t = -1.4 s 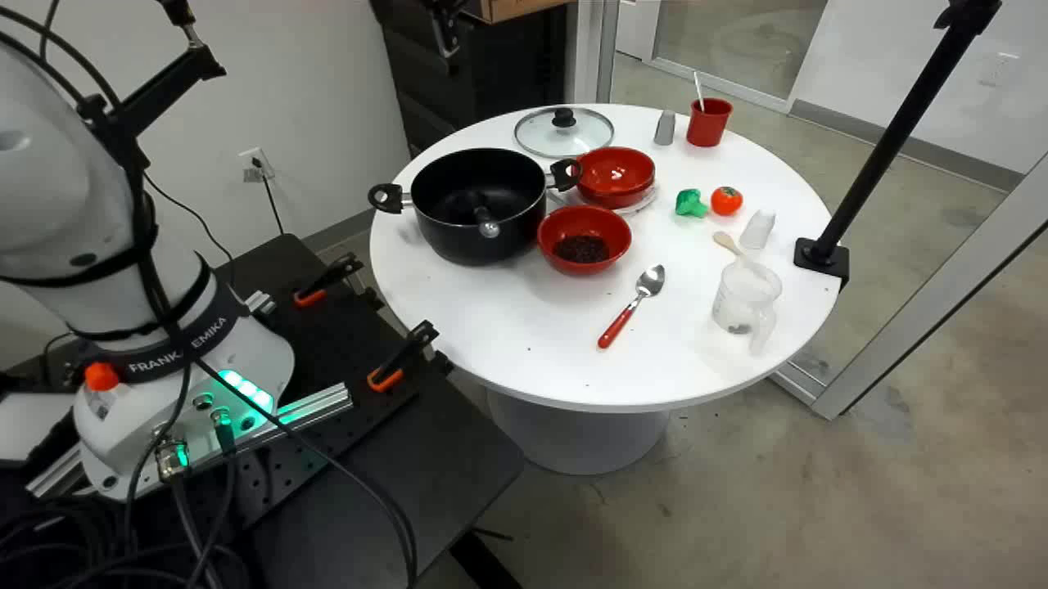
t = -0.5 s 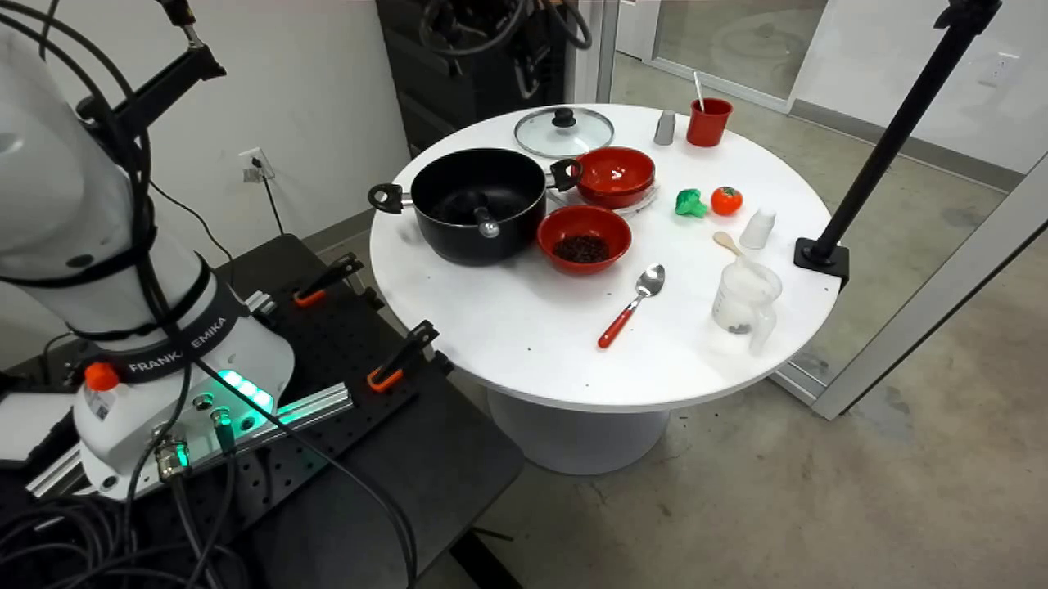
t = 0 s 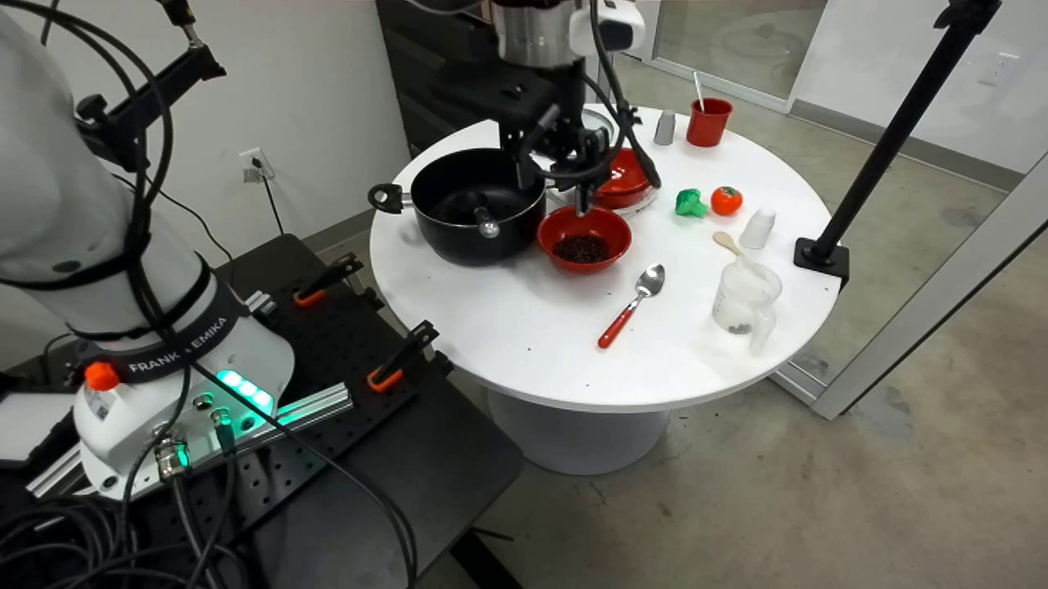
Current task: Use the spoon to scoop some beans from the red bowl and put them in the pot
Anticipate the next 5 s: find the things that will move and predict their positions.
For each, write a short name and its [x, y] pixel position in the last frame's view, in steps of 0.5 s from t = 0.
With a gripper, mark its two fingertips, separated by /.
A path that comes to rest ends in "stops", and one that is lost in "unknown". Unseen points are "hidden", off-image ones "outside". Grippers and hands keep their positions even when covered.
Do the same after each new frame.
gripper: [583, 211]/[531, 187] [618, 283]/[566, 258] [627, 314]/[574, 292] [654, 313]/[599, 291] [644, 328]/[595, 301] [646, 326]/[597, 302] [633, 331]/[586, 306] [629, 344]/[583, 316] [621, 348]/[588, 328] [612, 342]/[599, 334] [612, 343]/[599, 335]

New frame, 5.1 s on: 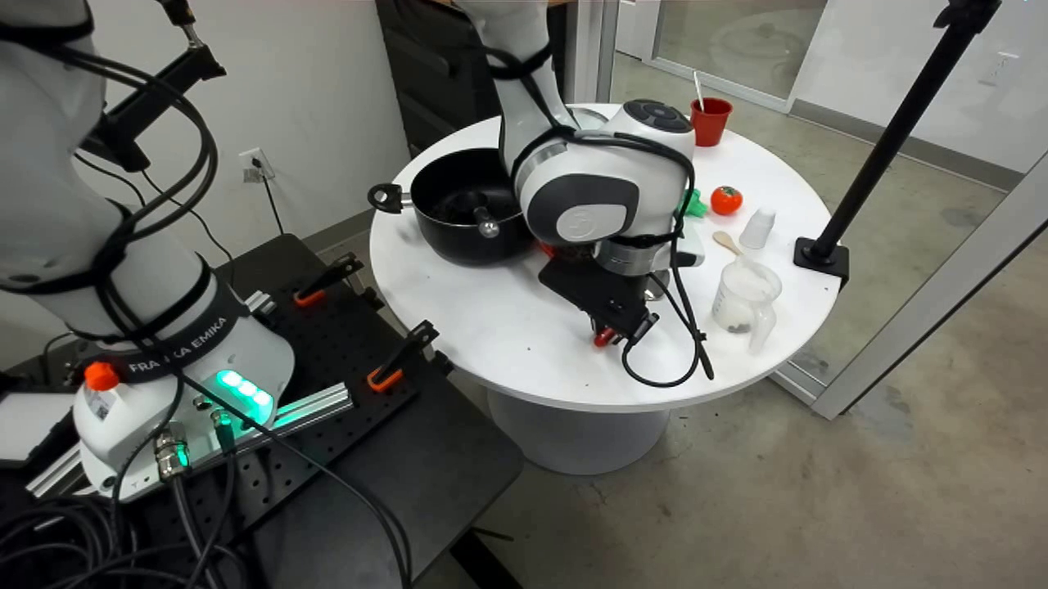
red-handled metal spoon: [632, 308] [637, 288] [643, 269] [636, 241] [613, 234] [591, 227] [586, 224] [589, 235] stops
gripper: [611, 343]/[599, 335] [615, 329]/[602, 321] [617, 309]/[604, 300] [610, 272]/[596, 263] [584, 256]/[569, 249] [572, 258]/[556, 255] [577, 252]/[561, 252] [590, 257]/[574, 259] [585, 276]/[569, 279] [602, 261]/[586, 266] [610, 250]/[597, 258]

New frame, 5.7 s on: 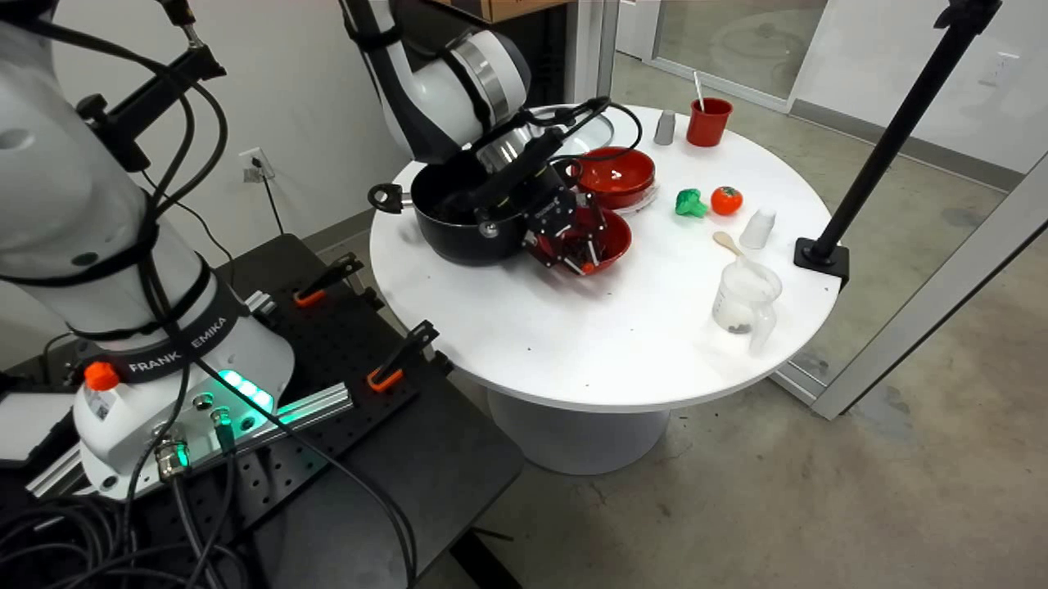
gripper: [600, 265]/[587, 273] [613, 261]/[601, 271] [624, 254]/[613, 265] [615, 260]/[604, 271] [605, 256]/[595, 268] [600, 244]/[592, 257] [604, 243]/[595, 257] [594, 258]/[584, 271] [590, 262]/[579, 274] [585, 254]/[572, 263] [600, 238]/[585, 245]

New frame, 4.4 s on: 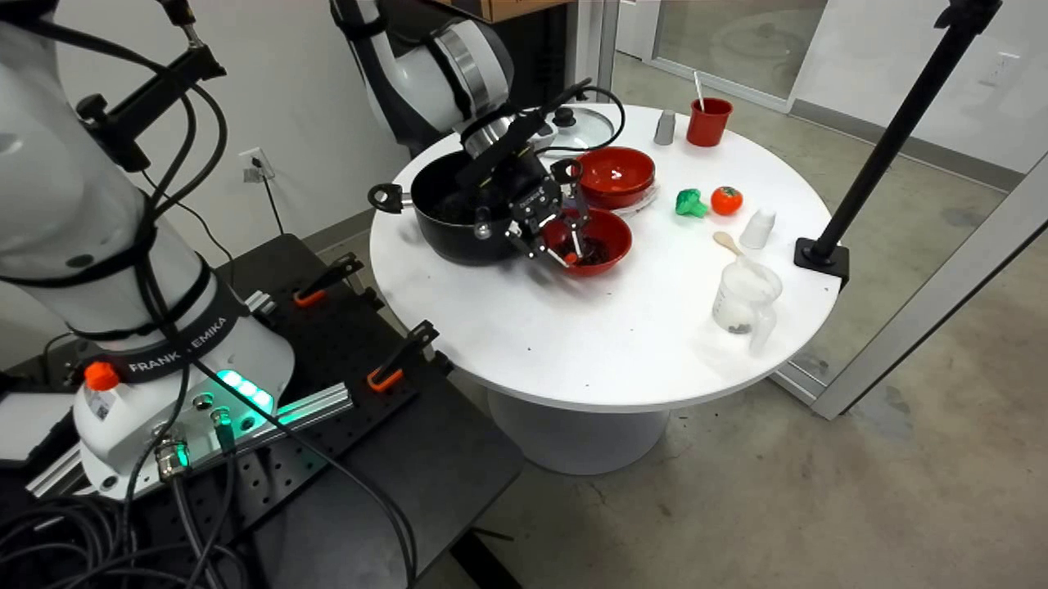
gripper: [585, 258]/[572, 267] [597, 239]/[582, 246] [598, 241]/[582, 247] [584, 244]/[568, 250] [592, 239]/[577, 245] [598, 241]/[583, 246] [596, 246]/[581, 251] [579, 257]/[564, 261] [556, 267]/[540, 267] stops

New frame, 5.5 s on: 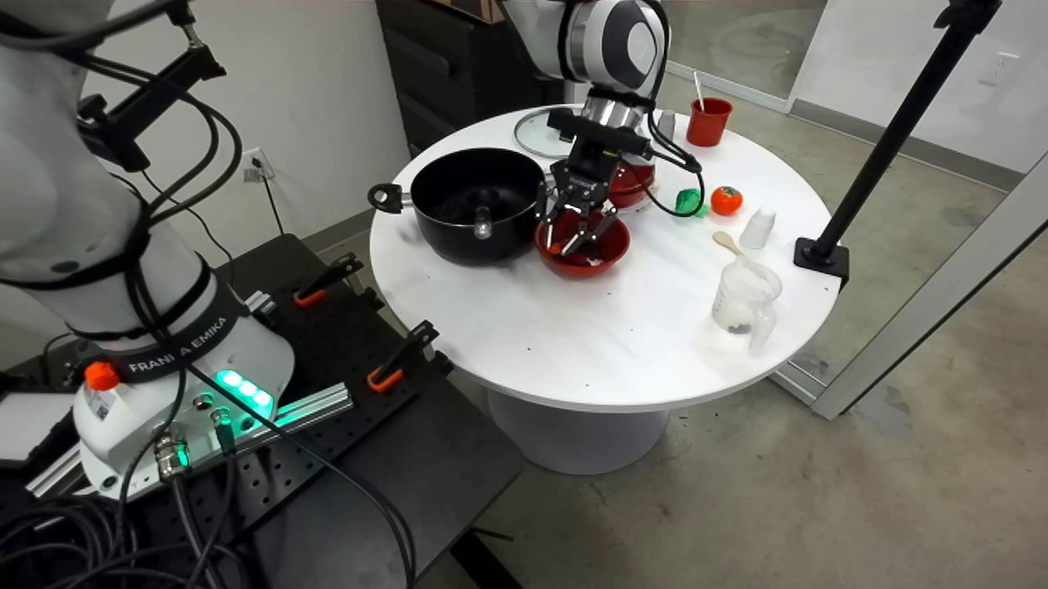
red-handled metal spoon: [585, 242] [588, 236] [585, 240] [567, 236] [556, 219] [543, 201] [513, 190] [490, 180] [491, 176] [501, 189] [502, 193]
gripper: [564, 260]/[550, 255] [567, 254]/[553, 249] [565, 261]/[551, 255] [547, 264]/[532, 259] [534, 253]/[519, 249] [528, 231]/[513, 227] [502, 217]/[487, 216] [479, 203]/[465, 205] [488, 195]/[475, 201] [496, 208]/[485, 216] [496, 210]/[484, 218]

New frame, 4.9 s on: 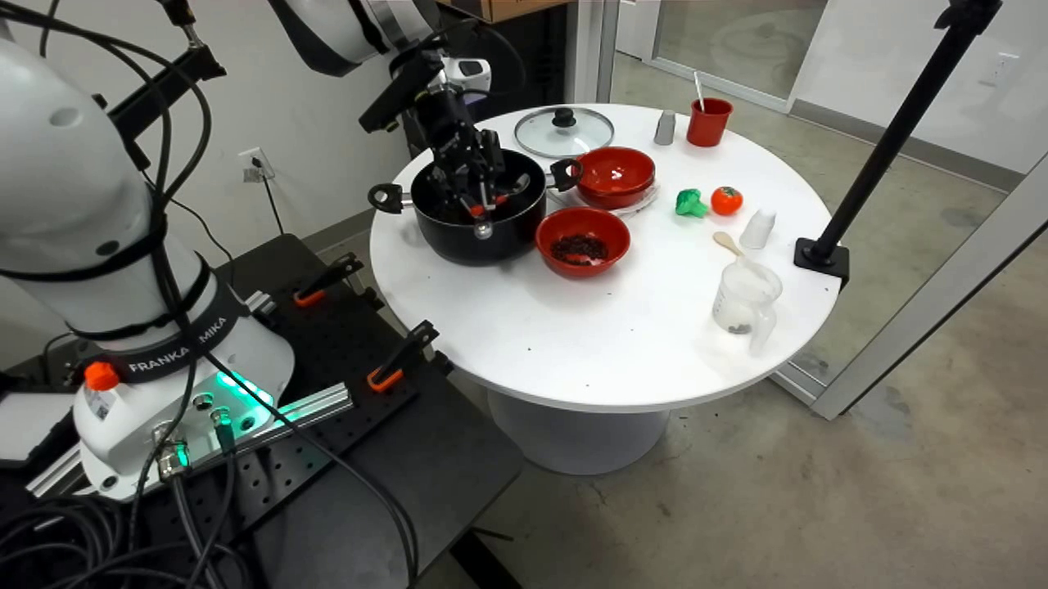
red-handled metal spoon: [501, 193] [510, 191] [554, 194] [616, 223] [644, 259] [646, 280] [647, 293] [646, 301] [647, 308] stops
gripper: [495, 210]/[484, 218] [497, 213]/[484, 217] [535, 218]/[520, 216] [595, 255]/[579, 248] [626, 305]/[611, 298] [627, 320]/[612, 313] [627, 332]/[613, 326] [626, 340]/[612, 334] [625, 350]/[611, 344] [636, 350]/[614, 340] [649, 339]/[602, 315]

